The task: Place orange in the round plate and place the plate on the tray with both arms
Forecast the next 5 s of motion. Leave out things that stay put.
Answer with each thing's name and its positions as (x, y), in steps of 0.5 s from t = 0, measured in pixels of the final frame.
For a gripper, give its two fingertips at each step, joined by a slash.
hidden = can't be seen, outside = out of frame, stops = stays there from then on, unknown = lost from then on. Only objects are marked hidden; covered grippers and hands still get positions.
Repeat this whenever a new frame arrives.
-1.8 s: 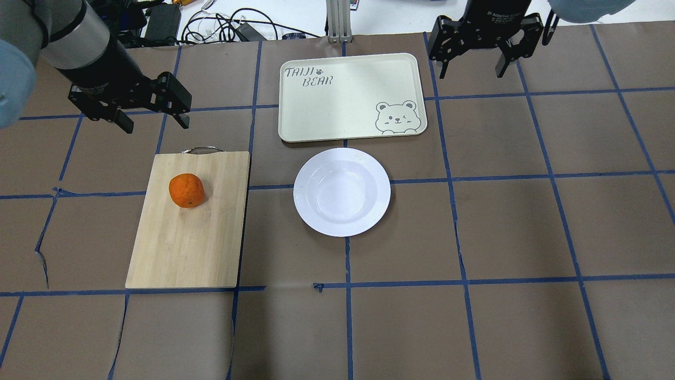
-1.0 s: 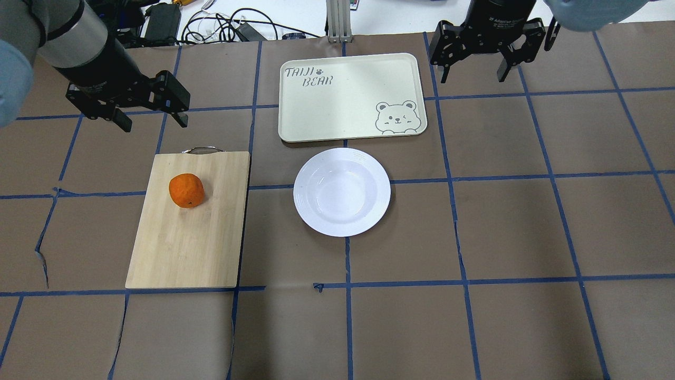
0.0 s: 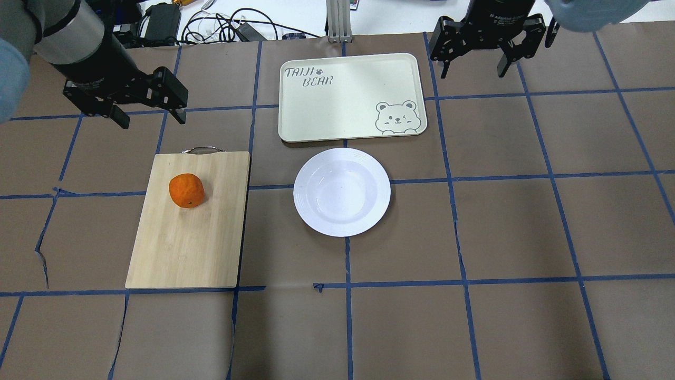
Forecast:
orange: (187, 191) (187, 191) (187, 191) (187, 191) (187, 191) (187, 191) (187, 191) (187, 191) (189, 178) (234, 151) (278, 157)
robot's left gripper: (130, 125)/(182, 119) (130, 125)/(181, 120) (129, 128)/(180, 123) (116, 155)/(166, 153) (131, 165)/(177, 160) (153, 175)/(193, 163) (165, 185)/(203, 173) (172, 201)/(208, 188) (175, 192)/(203, 182) (221, 160)/(247, 145) (292, 162)/(318, 146)

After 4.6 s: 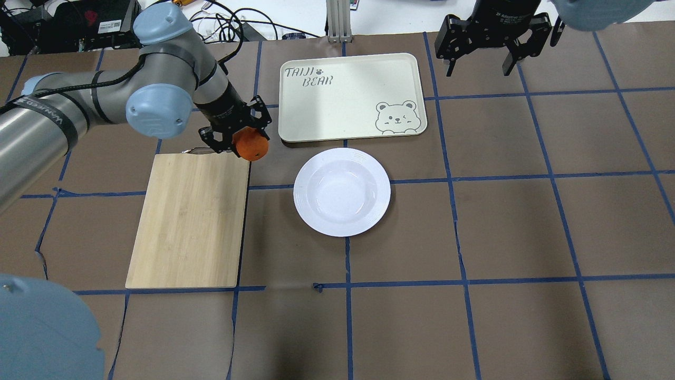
orange: (251, 144) (287, 162) (322, 180) (341, 192) (342, 199) (342, 201) (342, 201) (342, 201) (345, 201) (334, 196) (333, 163)
white round plate: (342, 192) (342, 192) (342, 192) (342, 192) (342, 192) (342, 192) (342, 192) (342, 192) (342, 192) (334, 188) (335, 156)
robot's left gripper: (240, 155)/(265, 140) (303, 167)/(329, 152) (319, 180)/(351, 162) (282, 143)/(320, 128) (189, 103)/(232, 90) (154, 112)/(200, 98) (134, 117)/(185, 106) (145, 116)/(196, 101) (147, 122)/(198, 109) (147, 124)/(198, 111) (148, 127)/(199, 115)
robot's right gripper: (450, 72)/(502, 72) (452, 73)/(505, 73) (452, 73)/(505, 74) (448, 84)/(499, 86) (410, 127)/(451, 134) (381, 166)/(415, 174) (365, 185)/(399, 192) (364, 191)/(395, 198) (367, 198)/(377, 200) (361, 193)/(365, 194) (363, 163)/(365, 164)

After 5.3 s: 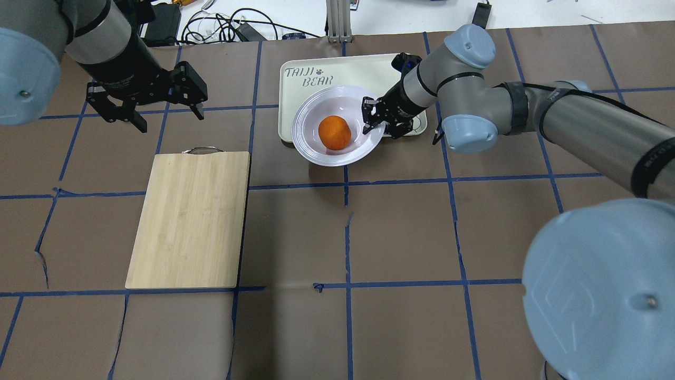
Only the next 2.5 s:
orange: (334, 133) (335, 110) (339, 98) stops
white round plate: (339, 126) (340, 103) (343, 92) stops
robot's left gripper: (148, 128)/(199, 116) (148, 129)/(200, 116) (147, 132)/(199, 120) (143, 132)/(195, 122) (137, 124)/(189, 120) (137, 119)/(189, 115)
robot's right gripper: (365, 129)/(367, 130) (364, 100)/(366, 101) (372, 93)/(380, 97) (391, 72)/(423, 83) (440, 66)/(486, 68) (462, 86)/(518, 84)

